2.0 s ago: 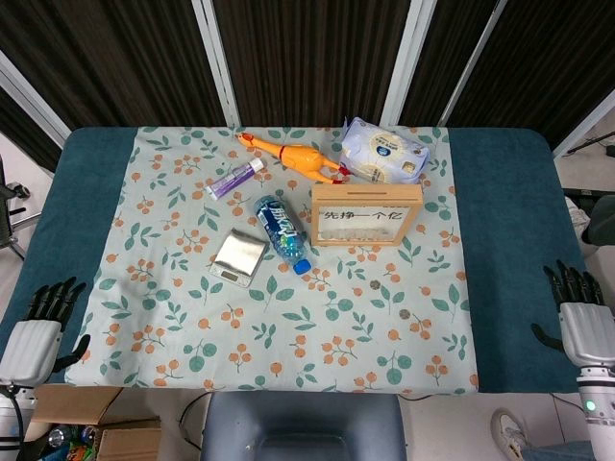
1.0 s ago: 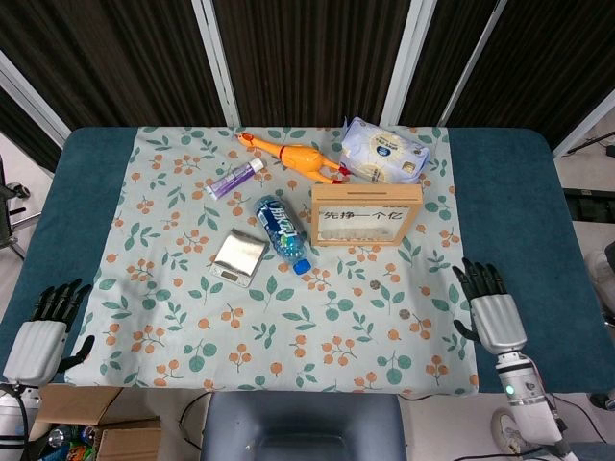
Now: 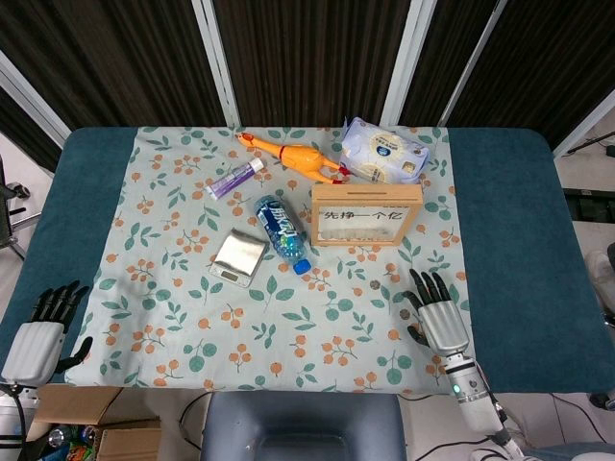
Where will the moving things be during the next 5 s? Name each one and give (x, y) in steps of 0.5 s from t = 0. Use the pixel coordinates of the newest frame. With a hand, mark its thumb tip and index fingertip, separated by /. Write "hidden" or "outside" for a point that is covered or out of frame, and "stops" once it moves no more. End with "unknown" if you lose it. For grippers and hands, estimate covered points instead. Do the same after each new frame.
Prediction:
small metal coin: (405, 314) (405, 314) (405, 314) (405, 314) (405, 314) (405, 314) (401, 314) (400, 314) (400, 313) (401, 311) (402, 293)
right robot hand: (409, 327)/(404, 294) (409, 325)/(406, 304) (408, 323)/(406, 307) (407, 321)/(404, 310) (405, 318)/(403, 313) (404, 318)/(402, 312) (400, 317)/(398, 310) (399, 318)/(398, 307) (400, 316)/(399, 307) (401, 313)/(401, 307) (403, 295)/(403, 291)

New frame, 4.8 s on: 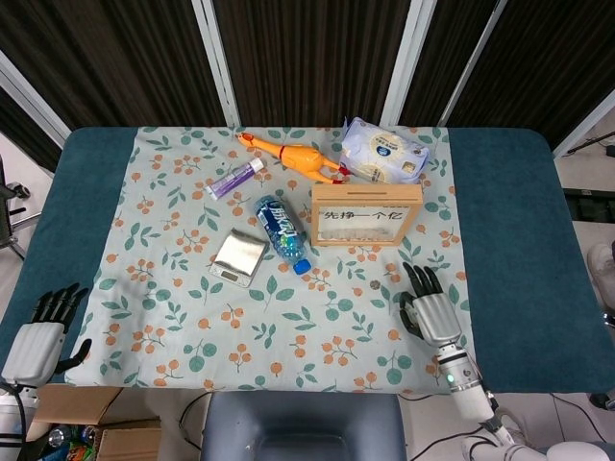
small metal coin: (402, 309) (404, 270) (388, 226) (376, 191) (375, 192) hidden hidden hidden hidden hidden hidden
right robot hand: (402, 311)/(403, 306) (405, 272)/(405, 267) (389, 228)/(389, 223) (376, 193)/(376, 188) (375, 192)/(376, 188) (379, 194)/(378, 162) (407, 246)/(403, 196) (419, 295)/(410, 247) (399, 300)/(388, 256) (383, 297)/(376, 267) (379, 294)/(373, 278)

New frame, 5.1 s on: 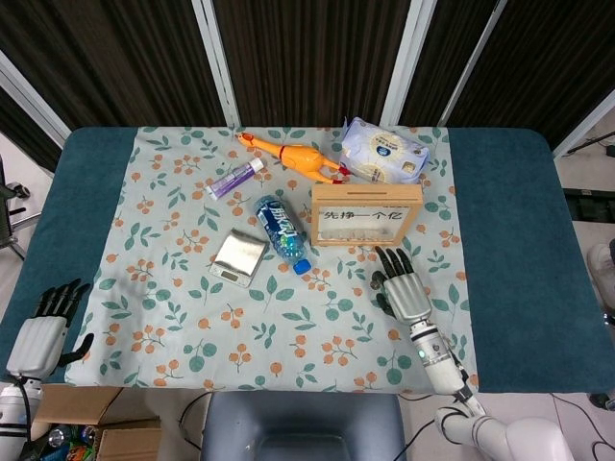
small metal coin: (375, 284) (375, 284) (377, 285) (377, 288) (377, 289) (378, 289) (379, 289) (378, 287) (374, 278) (394, 231) (395, 190)
right robot hand: (379, 294)/(373, 279) (379, 292)/(373, 282) (378, 290)/(375, 285) (378, 292)/(377, 287) (376, 294)/(375, 285) (377, 294)/(375, 283) (379, 293)/(378, 284) (378, 289)/(378, 284) (374, 281)/(374, 276) (395, 233)/(395, 228) (395, 192)/(396, 186)

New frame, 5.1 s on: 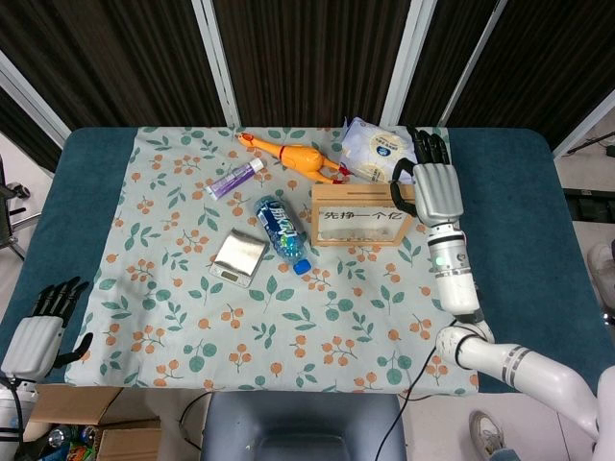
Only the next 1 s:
small metal coin: (394, 182) (382, 187) (375, 193)
right robot hand: (394, 184)/(395, 179) (382, 189)/(383, 183) (375, 194)/(376, 189)

